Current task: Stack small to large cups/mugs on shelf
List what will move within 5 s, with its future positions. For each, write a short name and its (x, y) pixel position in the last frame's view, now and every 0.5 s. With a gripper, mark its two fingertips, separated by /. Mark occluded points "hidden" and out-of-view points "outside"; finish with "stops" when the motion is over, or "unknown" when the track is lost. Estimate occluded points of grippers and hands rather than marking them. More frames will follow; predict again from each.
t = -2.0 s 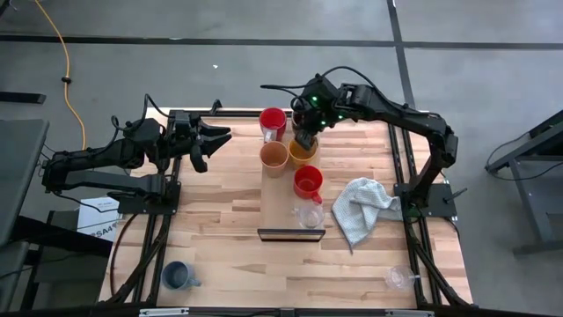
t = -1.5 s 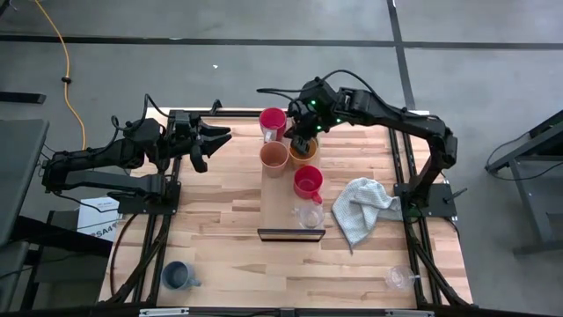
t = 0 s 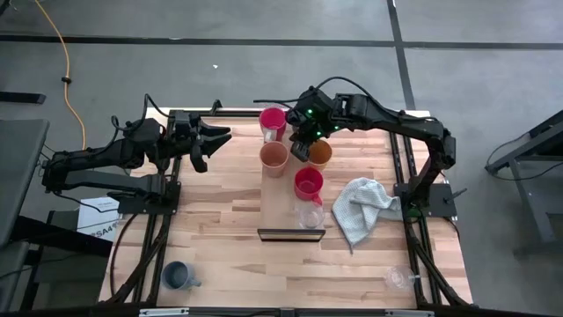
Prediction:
robot's left gripper: (231, 130)/(232, 135) (231, 130)/(232, 135) (230, 127)/(231, 133) (230, 127)/(231, 133) (230, 127)/(231, 133) (231, 131)/(232, 136) (232, 134)/(232, 140) (235, 136)/(235, 142) (208, 216)/(205, 228) (183, 251)/(178, 263) (181, 256)/(177, 268)
robot's right gripper: (290, 141)/(290, 141) (322, 127)/(322, 127) (344, 160)/(344, 160) (327, 161)/(327, 161) (324, 160)/(324, 160) (342, 138)/(342, 138) (349, 121)/(349, 121) stops

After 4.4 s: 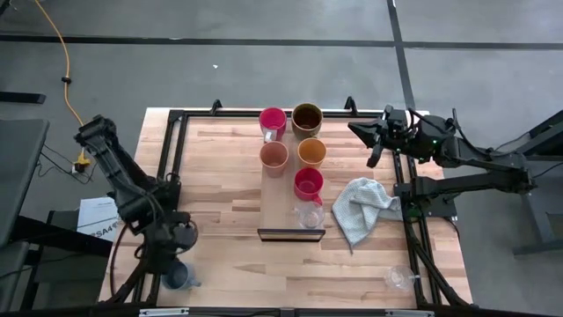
blue mug: (179, 276) (179, 276) (188, 263) (216, 221) (251, 197) (268, 198) (272, 199) stops
robot's left gripper: (183, 249)/(179, 261) (182, 257)/(177, 269) (180, 256)/(179, 257) (209, 201)/(209, 201) (251, 175)/(251, 175) (269, 182)/(269, 182) (273, 183)/(273, 184) (279, 181)/(277, 186) (276, 173)/(274, 182) (259, 172)/(259, 173) (251, 212)/(251, 212)

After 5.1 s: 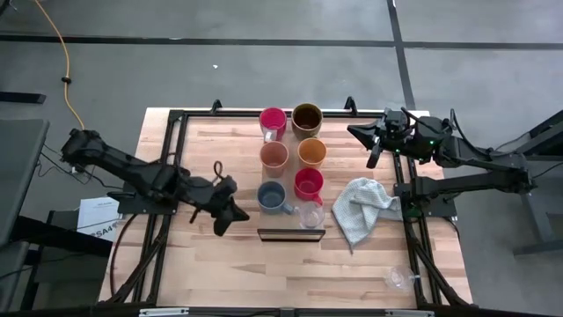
blue mug: (274, 198) (274, 198) (276, 192) (279, 189) stops
robot's left gripper: (249, 217)/(249, 217) (265, 215)/(265, 215) (268, 205)/(268, 205) (268, 200)/(268, 200) (249, 187)/(249, 187) (219, 134)/(219, 134) (222, 128)/(222, 128) stops
robot's right gripper: (347, 127)/(347, 127) (347, 128)/(347, 128) (347, 128)/(347, 128) (347, 128)/(347, 128) (346, 130)/(346, 130) (346, 130)/(346, 130) (345, 142)/(345, 142) (378, 228)/(382, 222) (395, 262)/(396, 252) (405, 275)/(405, 263) (408, 272)/(408, 271)

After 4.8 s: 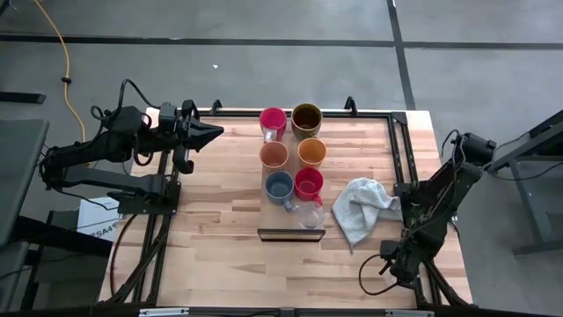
clear glass mug: (400, 278) (406, 281) (406, 281) (406, 281) hidden hidden (368, 205) (350, 173) (327, 133) (314, 119) (312, 120)
robot's left gripper: (224, 129)/(224, 129) (224, 129)/(224, 129) (224, 129)/(224, 129) (224, 126)/(224, 126) (224, 126)/(224, 126) (224, 126)/(224, 126) (224, 126)/(224, 126) (229, 121)/(229, 122) (268, 116)/(273, 136) (286, 103)/(296, 124) (290, 106)/(296, 117)
robot's right gripper: (405, 273)/(406, 265) (400, 263)/(400, 263) (403, 263)/(403, 261) (410, 278)/(409, 265) (403, 273)/(402, 261) (406, 269)/(406, 269) (383, 246)/(383, 246) (346, 157)/(346, 157) (327, 121)/(327, 121) (314, 118)/(314, 118) (313, 119)/(313, 119)

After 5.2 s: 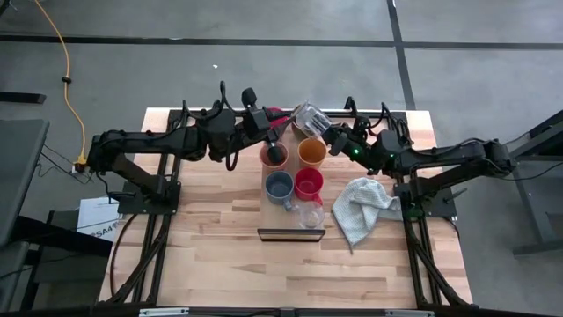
clear glass mug: (311, 120) (311, 119) (299, 109) (278, 100) (268, 111) (258, 122) (255, 125) (255, 125) (262, 136) (274, 153) (274, 160)
robot's left gripper: (294, 111)/(296, 115) (295, 113)/(295, 114) (289, 108)/(289, 108) (238, 88)/(238, 88) (214, 116)/(214, 116) (226, 123)/(226, 123) (239, 125)/(239, 125) (240, 127)/(240, 127) (228, 120)/(230, 120) (259, 129)/(263, 141) (271, 130)/(275, 143)
robot's right gripper: (312, 120)/(312, 120) (312, 121)/(312, 121) (311, 122)/(312, 121) (310, 124)/(311, 121) (305, 134)/(306, 129) (289, 146)/(290, 131) (271, 142)/(270, 128) (265, 137)/(265, 136) (277, 131)/(277, 131) (289, 164)/(289, 164) (290, 174)/(290, 174)

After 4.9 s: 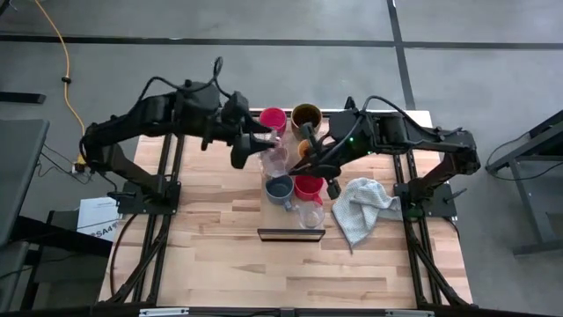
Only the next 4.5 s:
clear glass mug: (274, 159) (274, 162) (274, 159) (259, 144) (246, 160) (252, 217) (265, 212) (272, 211) (272, 212) (280, 212)
robot's left gripper: (272, 132)/(276, 145) (274, 138)/(277, 151) (276, 141)/(276, 142) (255, 130)/(255, 130) (243, 140)/(243, 140) (244, 206)/(244, 207) (256, 201)/(256, 201) (262, 203)/(262, 204) (262, 203)/(263, 205) (264, 207)/(266, 211)
robot's right gripper: (290, 173)/(290, 173) (291, 175)/(291, 175) (290, 174)/(290, 174) (303, 159)/(302, 151) (333, 127)/(337, 112) (334, 119)/(339, 105) stops

